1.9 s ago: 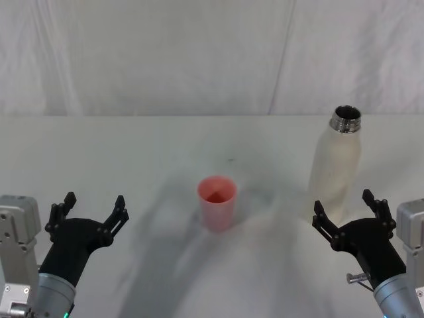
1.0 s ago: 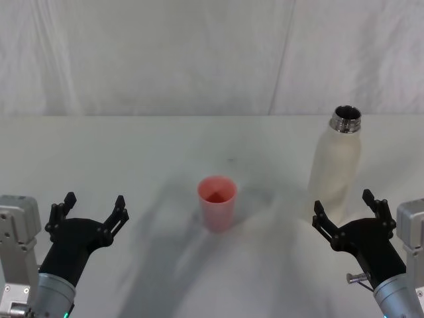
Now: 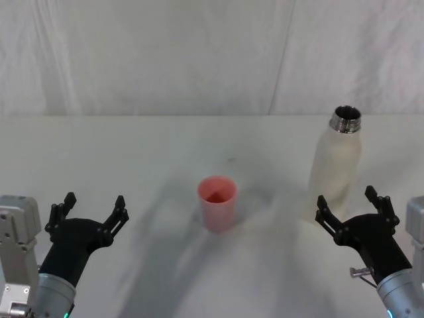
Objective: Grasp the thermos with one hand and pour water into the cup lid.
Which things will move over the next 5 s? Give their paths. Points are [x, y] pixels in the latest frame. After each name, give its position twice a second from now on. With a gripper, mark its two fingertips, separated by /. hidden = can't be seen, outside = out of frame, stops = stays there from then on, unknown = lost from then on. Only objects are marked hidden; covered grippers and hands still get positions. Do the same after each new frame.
cream thermos bottle: [334, 168] [334, 168] [334, 168] [334, 168] [332, 168] [331, 167] [329, 166] [329, 167] [329, 167] [329, 165] [328, 158]
robot's right gripper: [321, 196]/[366, 189] [319, 190]/[362, 185] [316, 184]/[358, 179] [317, 176]/[358, 171] [316, 169]/[357, 165] [311, 168]/[351, 164] [306, 167]/[346, 162] [303, 170]/[343, 164] [303, 167]/[342, 161] stops

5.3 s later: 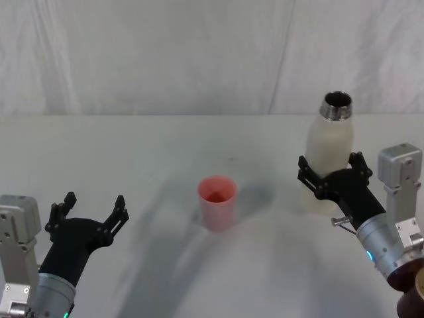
cream thermos bottle: [328, 154] [323, 132] [309, 136] [295, 141] [284, 146] [280, 152] [281, 155] [282, 154] [283, 153] stops
robot's right gripper: [301, 157]/[339, 146] [297, 141]/[336, 121] [283, 137]/[318, 109] [276, 149]/[304, 115] [270, 162]/[293, 127] [264, 167]/[282, 132] [268, 170]/[283, 135] [270, 168]/[282, 133] [272, 165]/[284, 131] stops

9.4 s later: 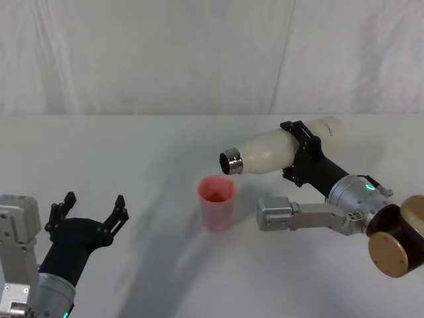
cream thermos bottle: [286, 146] [285, 146] [287, 145] [298, 139] [309, 134] [327, 132] [348, 140] [354, 151] [355, 159] [348, 160] [342, 158]
robot's right gripper: [275, 160]/[282, 126] [275, 160]/[281, 126] [275, 159]/[286, 124] [276, 157]/[298, 123] [289, 140]/[324, 114] [300, 141]/[338, 123] [326, 143]/[365, 133] [335, 152]/[373, 146] [329, 162]/[367, 155] [324, 161]/[361, 154] [315, 161]/[352, 152]

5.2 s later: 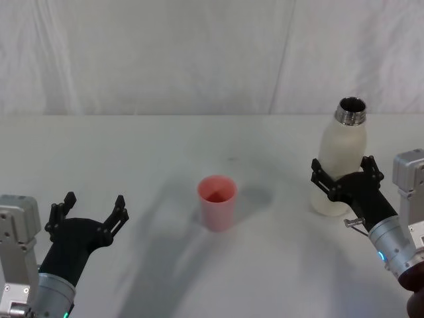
robot's right gripper: [315, 160]/[351, 151] [312, 159]/[349, 150] [310, 159]/[347, 151] [310, 161]/[346, 152] [312, 159]/[348, 151] [313, 159]/[348, 151] [313, 158]/[349, 151] [312, 159]/[350, 151] [313, 159]/[351, 152] [315, 161]/[353, 154] [319, 165]/[357, 158]

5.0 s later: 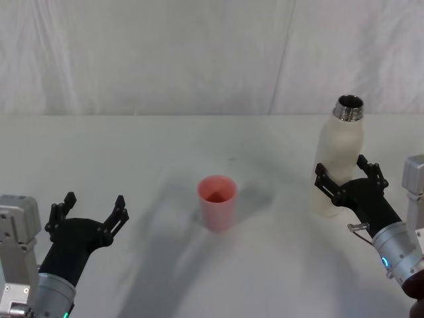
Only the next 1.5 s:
robot's right gripper: [319, 165]/[357, 158] [324, 172]/[362, 166] [324, 192]/[364, 188] [323, 199]/[364, 195]

